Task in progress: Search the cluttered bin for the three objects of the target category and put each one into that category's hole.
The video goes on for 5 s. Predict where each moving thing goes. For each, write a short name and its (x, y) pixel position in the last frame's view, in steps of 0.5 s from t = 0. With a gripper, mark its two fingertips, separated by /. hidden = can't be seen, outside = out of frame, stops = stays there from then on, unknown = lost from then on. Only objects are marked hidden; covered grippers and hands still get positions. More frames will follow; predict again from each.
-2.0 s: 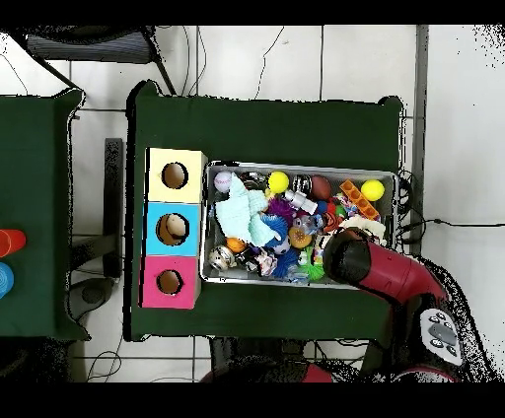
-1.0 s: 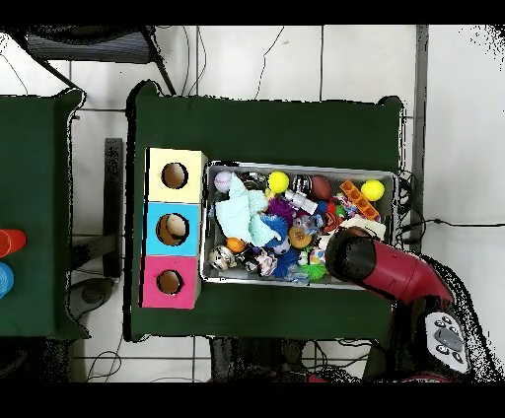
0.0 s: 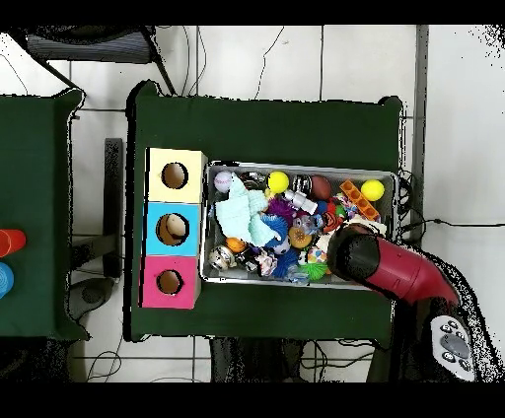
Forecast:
gripper: (353, 229)/(369, 233) (352, 223)/(368, 228) (343, 213)/(359, 218) (325, 206)/(341, 212) (318, 206)/(332, 215) (317, 208)/(328, 218) (305, 210)/(316, 221) (284, 224)/(296, 234) (286, 231)/(298, 241) (287, 231)/(298, 241) (291, 226)/(302, 236)

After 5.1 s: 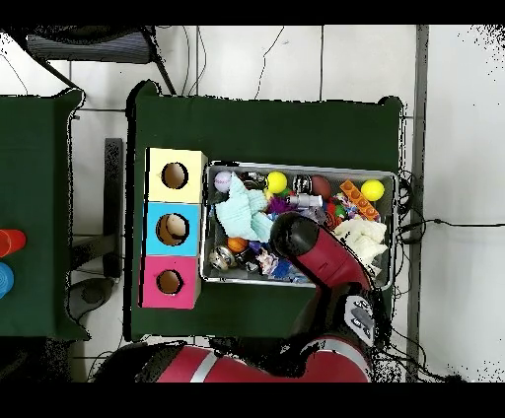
gripper: (292, 224)/(303, 234) (295, 221)/(306, 231) (297, 220)/(308, 230) (308, 215)/(319, 225) (321, 208)/(332, 219) (321, 211)/(327, 217) (320, 214)/(324, 218) (313, 215)/(317, 220) (289, 223)/(294, 227) (280, 222)/(286, 226) (286, 217)/(291, 221)

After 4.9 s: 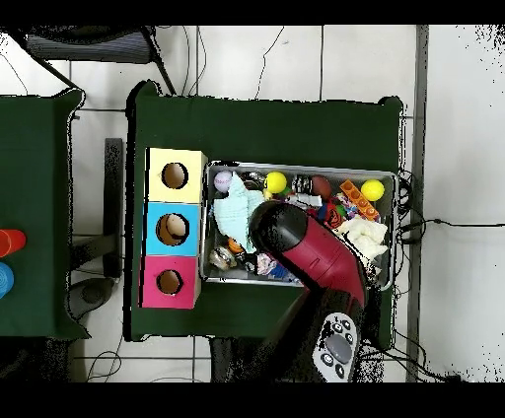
small grey-blue plush animal: hidden hidden hidden (226, 253) (217, 253) (215, 247) (209, 238) (186, 238) (159, 238) (151, 241) (146, 242)
gripper: (285, 218)/(290, 223) (277, 220)/(282, 225) (247, 238)/(252, 243) (233, 243)/(238, 248) (220, 249)/(225, 254) (218, 243)/(223, 248) (213, 234)/(219, 238) (194, 235)/(199, 240) (166, 232)/(171, 237) (155, 240)/(160, 245) (151, 240)/(156, 245)

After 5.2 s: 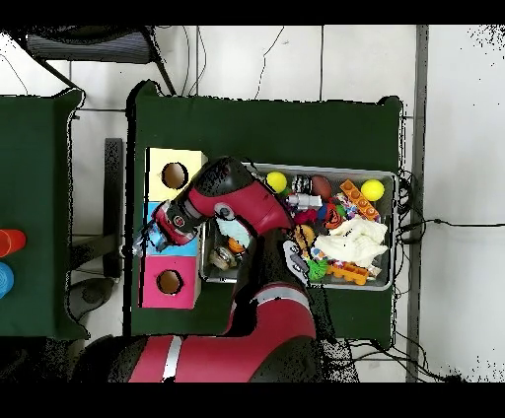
small grey-blue plush animal: (144, 243) (146, 245) (149, 244) (151, 244) (154, 241) (167, 231) (176, 226) stops
gripper: (150, 239)/(157, 246) (149, 241)/(161, 253) (151, 240)/(163, 251) (154, 239)/(166, 250) (154, 237)/(166, 248) (163, 228)/(176, 238) (181, 215)/(194, 225) (189, 213)/(203, 222) (217, 200)/(232, 207) (272, 154)/(286, 161) (283, 200)/(298, 207)

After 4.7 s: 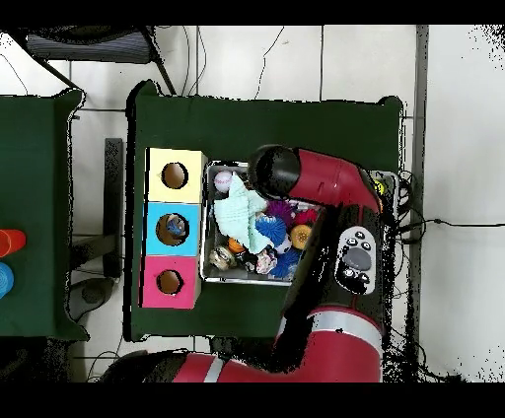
gripper: (284, 168)/(298, 174) (279, 233)/(293, 240) (281, 255)/(295, 261) (307, 254)/(321, 260) (314, 258)/(327, 264) (300, 260)/(313, 266) (296, 248)/(309, 255) (296, 255)/(310, 262) (295, 255)/(311, 261) (298, 238)/(314, 244) (298, 249)/(314, 256)

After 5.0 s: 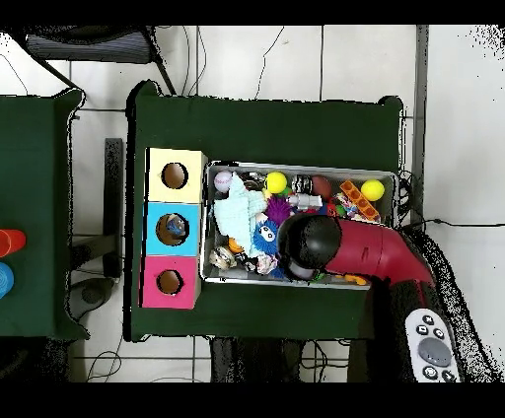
gripper: (298, 249)/(314, 256) (292, 281)/(307, 288) (284, 292)/(299, 298) (280, 292)/(294, 297) (277, 301)/(290, 305) (276, 300)/(290, 304) (281, 289)/(295, 294) (284, 289)/(298, 294) (286, 289)/(300, 293) (289, 289)/(303, 294) (291, 289)/(305, 295)

